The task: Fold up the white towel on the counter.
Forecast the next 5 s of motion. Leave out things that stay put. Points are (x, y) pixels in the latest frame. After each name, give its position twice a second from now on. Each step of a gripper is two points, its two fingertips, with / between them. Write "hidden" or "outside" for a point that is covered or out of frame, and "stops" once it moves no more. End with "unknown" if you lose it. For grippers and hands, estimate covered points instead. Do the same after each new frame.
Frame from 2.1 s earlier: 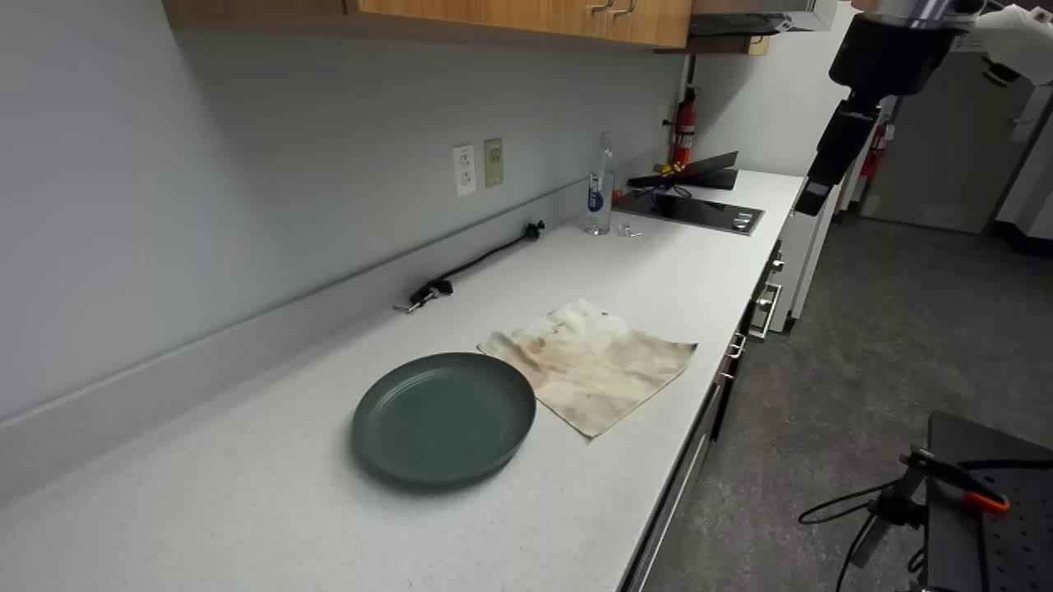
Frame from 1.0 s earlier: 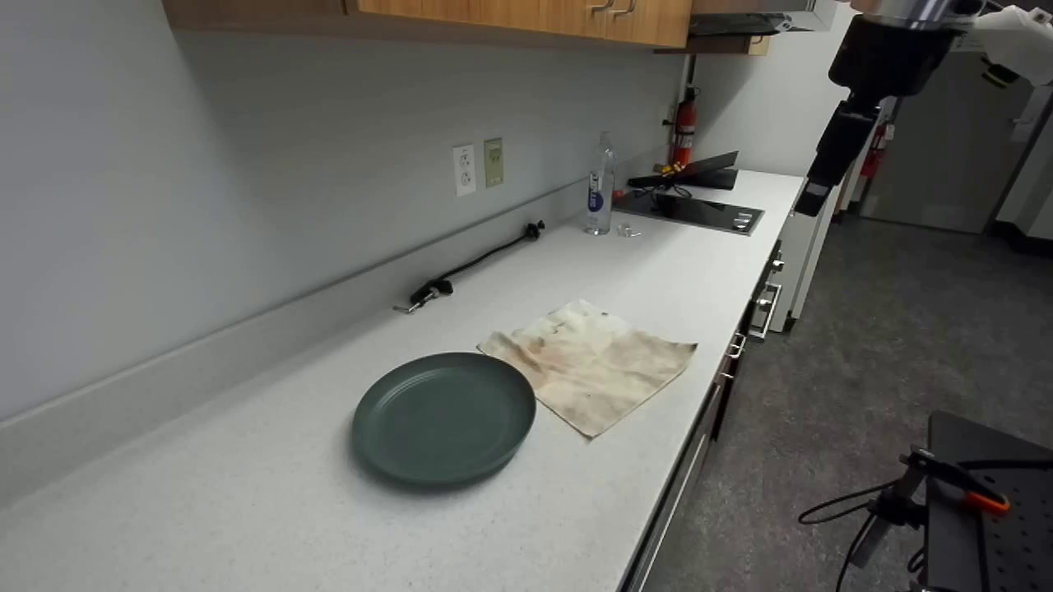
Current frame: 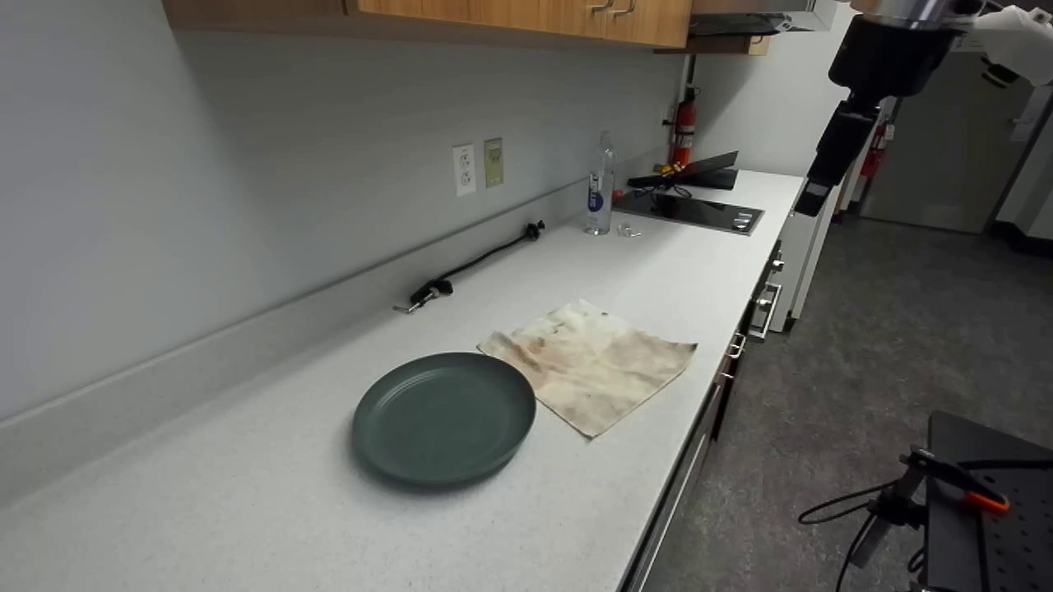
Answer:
gripper: (821, 177)/(805, 209) (821, 177)/(805, 209) (821, 179)/(805, 210) (822, 183)/(806, 212) (824, 183)/(806, 212) (728, 166)/(699, 190) (667, 180)/(632, 202) (683, 199)/(648, 221) (719, 266)/(682, 289) (719, 277)/(681, 300) (722, 294)/(679, 313)

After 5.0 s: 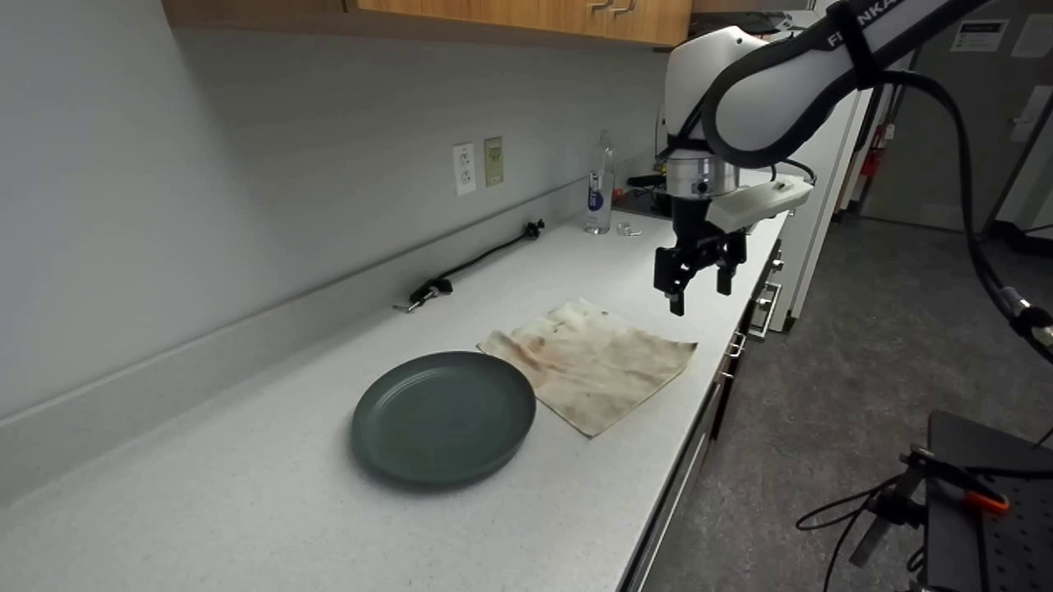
stained white towel: (589, 362) (589, 362) (589, 362) (589, 362) (589, 362) (589, 362) (590, 362) (596, 362) (616, 363) (625, 365) (630, 368)
gripper: (722, 294)/(679, 313) (727, 319)/(680, 331) (730, 336)/(680, 338) (725, 351)/(675, 351) (708, 349)/(660, 348) (702, 353)/(654, 351) (693, 354)/(660, 353) (677, 350)/(673, 350) (688, 351)/(687, 351) (736, 334)/(735, 334) (704, 319)/(703, 320)

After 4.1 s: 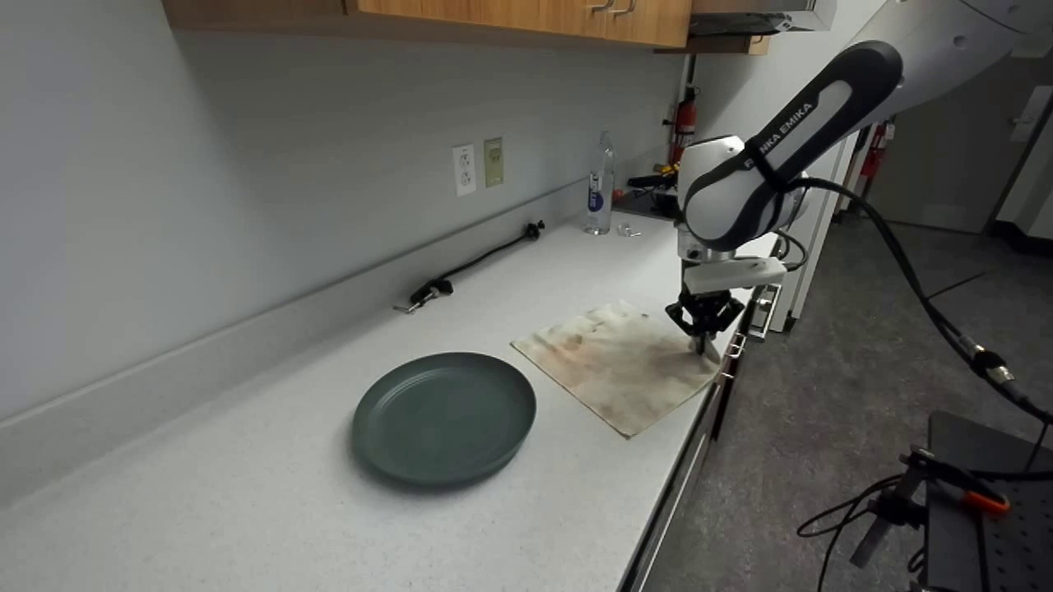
gripper: (704, 352)/(703, 352) (734, 327)/(732, 327) (692, 322)/(691, 322) (646, 332)/(644, 333) (614, 324)/(613, 325) (599, 327)/(597, 327) (601, 330)/(574, 335) (598, 319)/(551, 325) (619, 327)/(570, 333) (652, 358)/(599, 363) (665, 385)/(609, 385)

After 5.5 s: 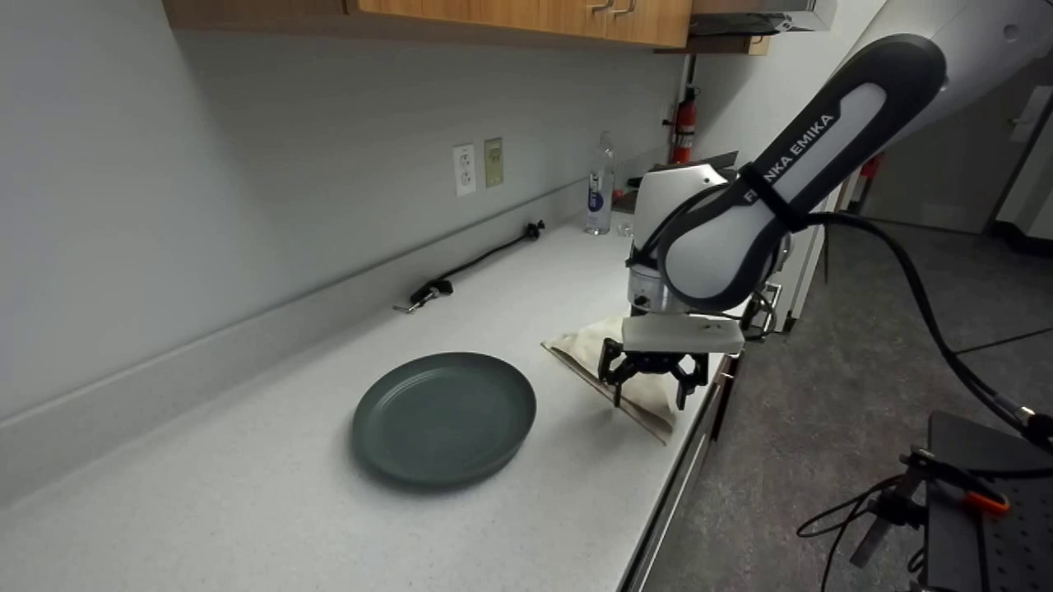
gripper: (678, 406)/(620, 404) (669, 414)/(629, 412) (651, 412)/(644, 411) (649, 424)/(645, 424) (671, 372)/(668, 372) (672, 333)/(669, 333) (672, 332)/(662, 333) (690, 328)/(650, 333) (687, 314)/(635, 321) (694, 332)/(650, 337) (716, 350)/(682, 354)

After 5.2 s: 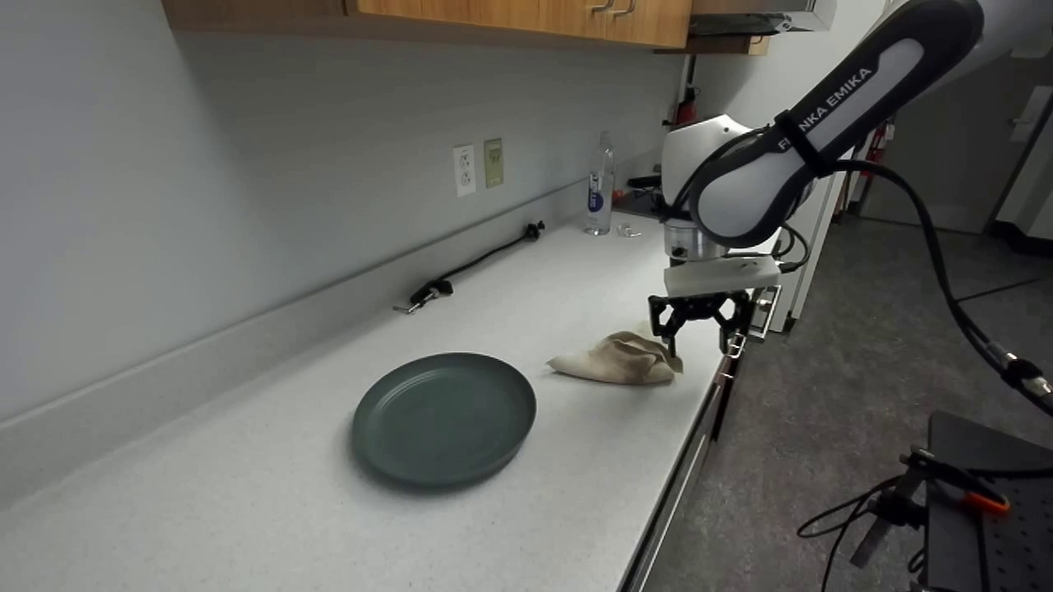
gripper: (721, 350)/(675, 354) (718, 356)/(667, 358) (703, 364)/(680, 364) (694, 365)/(678, 365) (682, 369)/(677, 369) (681, 363)/(680, 362) (675, 331)/(674, 331) (658, 320)/(657, 320) (656, 312)/(655, 312) (657, 307)/(644, 307) (662, 304)/(621, 304)

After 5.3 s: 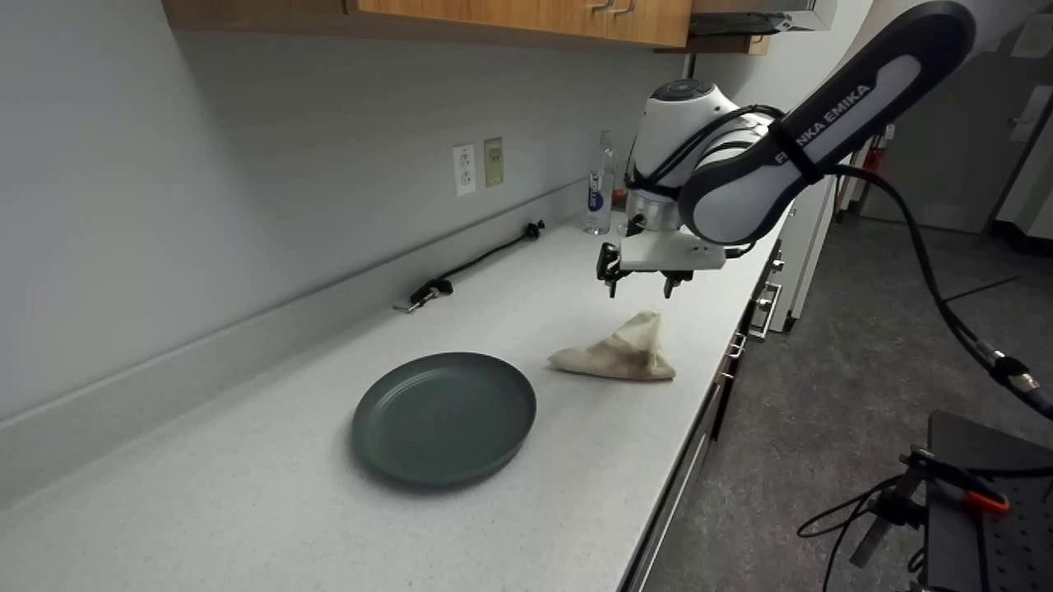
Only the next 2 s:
gripper: (664, 294)/(614, 294) (679, 264)/(628, 271) (695, 240)/(646, 252) (716, 244)/(666, 255) (718, 245)/(668, 256)

